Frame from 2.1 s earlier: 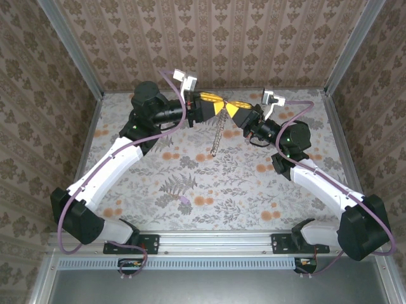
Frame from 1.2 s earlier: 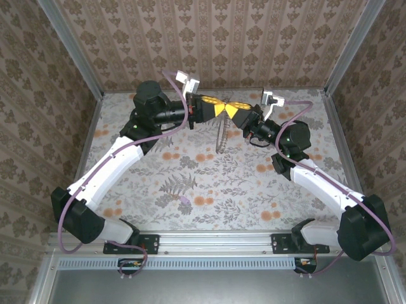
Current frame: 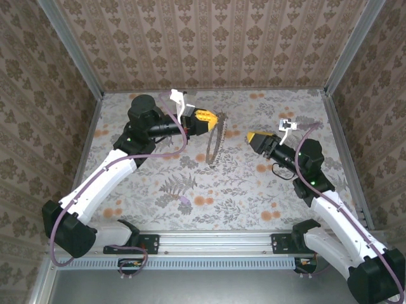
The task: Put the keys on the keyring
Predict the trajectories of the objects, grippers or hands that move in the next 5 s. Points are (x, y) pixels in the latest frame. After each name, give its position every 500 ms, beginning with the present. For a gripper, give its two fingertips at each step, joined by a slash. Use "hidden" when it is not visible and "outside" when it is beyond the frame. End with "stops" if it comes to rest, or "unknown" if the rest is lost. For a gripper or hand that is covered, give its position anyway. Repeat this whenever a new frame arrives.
large metal keyring: (216, 140) (209, 136) (190, 131) (175, 132) (166, 133) (157, 133) (155, 133) (154, 133) (156, 134) (164, 138) (173, 139)
key with purple tag: (181, 199) (181, 199) (181, 199) (181, 199) hidden hidden hidden hidden (188, 180) hidden hidden
robot's left gripper: (216, 120)/(216, 120) (209, 114)/(209, 114) (181, 112)/(181, 112) (163, 112)/(163, 112) (150, 112)/(151, 112) (142, 111)/(142, 111) (142, 112)/(142, 112) (143, 113)/(143, 113) (145, 114)/(145, 114) (156, 116)/(156, 116) (168, 120)/(168, 120)
robot's right gripper: (249, 133)/(254, 133) (244, 145)/(250, 146) (218, 177)/(227, 176) (193, 186)/(201, 180) (181, 194)/(186, 187) (178, 202)/(181, 195) (176, 200)/(178, 196) (183, 194)/(184, 194) (196, 178)/(196, 178) (218, 181)/(219, 180) (222, 183)/(222, 183)

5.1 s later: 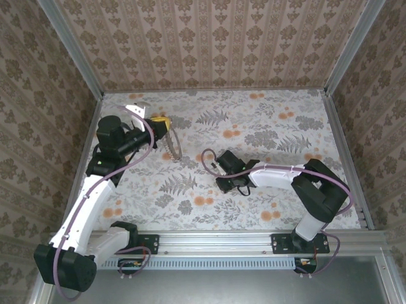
robot's right gripper: (221, 183)/(224, 182) (224, 177)/(229, 175) (221, 183)/(226, 181) (220, 180)/(225, 178) (220, 182)/(224, 180) (220, 180)/(225, 178) (220, 182)/(225, 179) (221, 184)/(225, 182) (216, 190)/(220, 188) (216, 197)/(220, 194) (225, 190)/(229, 188)

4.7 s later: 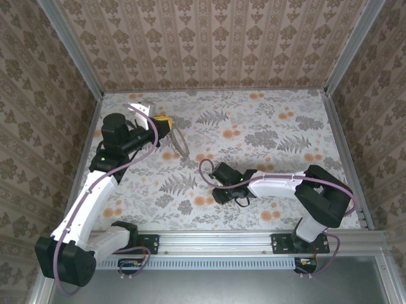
large metal keyring: (179, 138) (178, 138) (180, 137) (180, 136) (178, 138) (178, 138) (179, 138) (194, 145) (213, 154) (221, 159) (225, 159)
key with purple tag: hidden (223, 181) (223, 181) (223, 181) (223, 181) (223, 181) (225, 176) (231, 154) (234, 144) (235, 141) (231, 143)
robot's left gripper: (171, 120)/(171, 120) (171, 119)/(171, 119) (171, 119)/(171, 119) (170, 118)/(171, 118) (171, 119)/(171, 119) (171, 118)/(171, 118) (171, 119)/(171, 119) (188, 125)/(188, 125) (212, 136)/(212, 136) (223, 140)/(223, 140) (225, 140)/(225, 140)
robot's right gripper: (217, 196)/(221, 193) (231, 184)/(235, 183) (227, 177)/(232, 177) (225, 178)/(230, 179) (222, 179)/(227, 180) (221, 179)/(224, 179) (223, 174)/(223, 174) (230, 147)/(231, 147) (237, 139)/(237, 139) (238, 135)/(239, 135) (234, 137)/(234, 137)

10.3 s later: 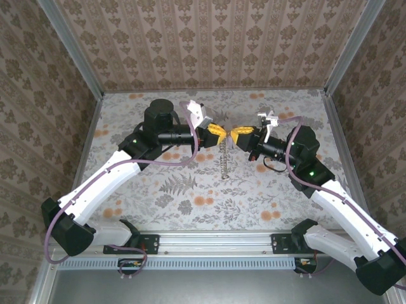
large metal keyring: (224, 155) (224, 155) (224, 153) (227, 153) (222, 150) (220, 149) (219, 147) (216, 146) stops
key with purple tag: (230, 140) (227, 143) (228, 143) (230, 143) (226, 138) (223, 137) (221, 136) (219, 132) stops
robot's left gripper: (226, 135)/(226, 135) (225, 135)/(225, 136) (227, 134)/(227, 134) (227, 134)/(227, 134) (223, 130)/(223, 130) (218, 126)/(218, 126) (218, 127)/(218, 127) (216, 122)/(216, 122) stops
robot's right gripper: (232, 132)/(232, 131) (231, 136)/(231, 136) (230, 137)/(231, 135) (242, 131)/(246, 128) (241, 124)/(246, 122) (239, 121)/(244, 119) (234, 120)/(236, 116) (227, 122)/(228, 117) (222, 123)/(222, 119) (218, 122)/(218, 121) (217, 123)/(218, 123)

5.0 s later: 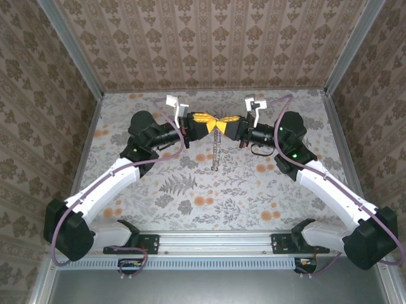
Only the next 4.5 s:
large metal keyring: (216, 144) (215, 146) (213, 147) (215, 152) (215, 155) (213, 156) (215, 155) (220, 154) (219, 152) (218, 150)
key with purple tag: (219, 132) (220, 138) (221, 143) (220, 145) (219, 146) (219, 146) (220, 146) (222, 143) (221, 141) (221, 138)
robot's left gripper: (215, 120)/(215, 122) (197, 113)/(203, 124) (195, 120)/(200, 130) (208, 130)/(209, 136) (213, 133)/(213, 138) (215, 136)/(215, 141) (215, 139)/(215, 139) (216, 132)/(216, 132) (218, 130)/(218, 130) (216, 129)/(216, 129)
robot's right gripper: (217, 123)/(218, 123) (219, 129)/(219, 128) (219, 133)/(219, 133) (218, 139)/(218, 138) (218, 140)/(218, 139) (217, 139)/(218, 138) (217, 139)/(217, 138) (230, 134)/(232, 129) (226, 130)/(227, 125) (224, 133)/(224, 133)

